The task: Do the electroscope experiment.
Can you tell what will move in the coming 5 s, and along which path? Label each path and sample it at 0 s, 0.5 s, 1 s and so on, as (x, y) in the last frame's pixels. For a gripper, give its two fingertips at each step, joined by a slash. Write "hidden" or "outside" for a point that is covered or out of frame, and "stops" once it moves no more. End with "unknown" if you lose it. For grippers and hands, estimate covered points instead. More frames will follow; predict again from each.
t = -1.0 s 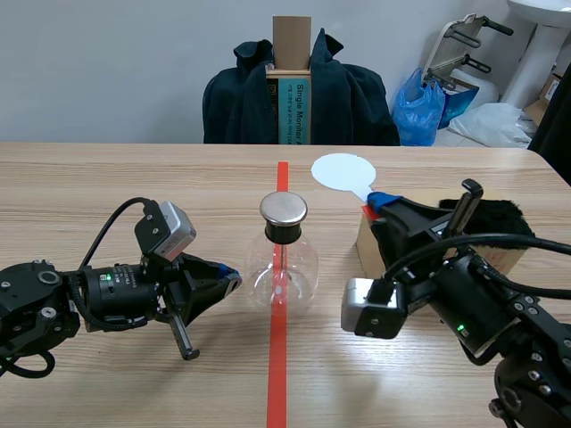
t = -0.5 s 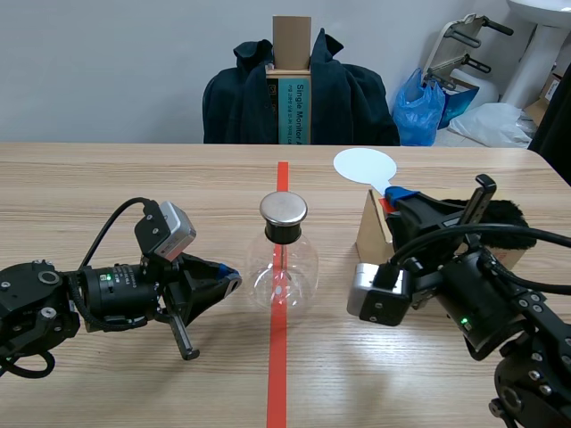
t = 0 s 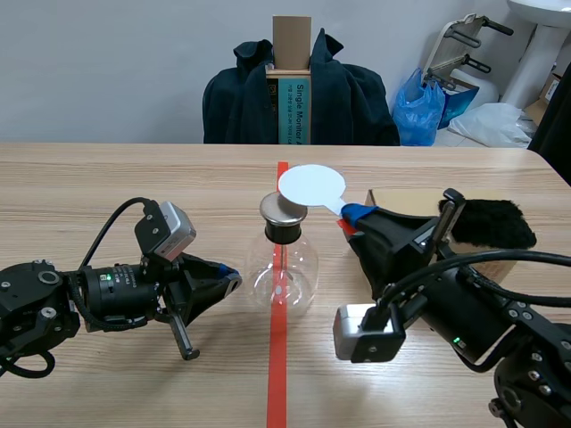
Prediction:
white round paddle with red-taped handle: (317, 192) (294, 204) (305, 199) (372, 172) (433, 180) (422, 199) (412, 218) (413, 219) (416, 244) (421, 285) (425, 319)
robot's left gripper: (235, 276)/(235, 276) (235, 276)/(235, 276) (235, 276)/(235, 276) (235, 276)/(235, 276) (235, 276)/(235, 276) (235, 283)/(235, 283) (235, 282)/(235, 282) (181, 305)/(183, 312) (72, 265)/(84, 355) (35, 277)/(52, 365) (34, 271)/(54, 355)
robot's right gripper: (346, 219)/(347, 218) (329, 232)/(329, 231) (338, 224)/(339, 223) (393, 197)/(393, 196) (451, 208)/(451, 207) (438, 233)/(439, 232) (425, 242)/(426, 240) (420, 250)/(451, 202) (434, 251)/(480, 194) (455, 308)/(491, 251) (492, 315)/(545, 259)

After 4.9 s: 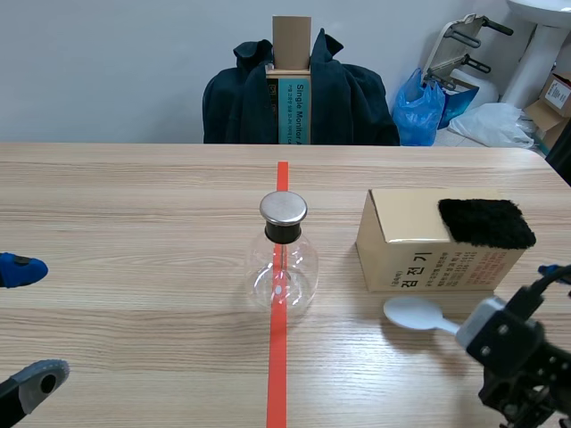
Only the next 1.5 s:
white round paddle with red-taped handle: (425, 318) (424, 323) (424, 327) (424, 331)
robot's left gripper: (34, 271)/(54, 355) (27, 259)/(50, 331) (20, 246)/(46, 307) (16, 242)/(47, 302)
robot's right gripper: (491, 333)/(539, 277) (466, 249)/(489, 216) (442, 192)/(442, 192) (428, 198)/(428, 198)

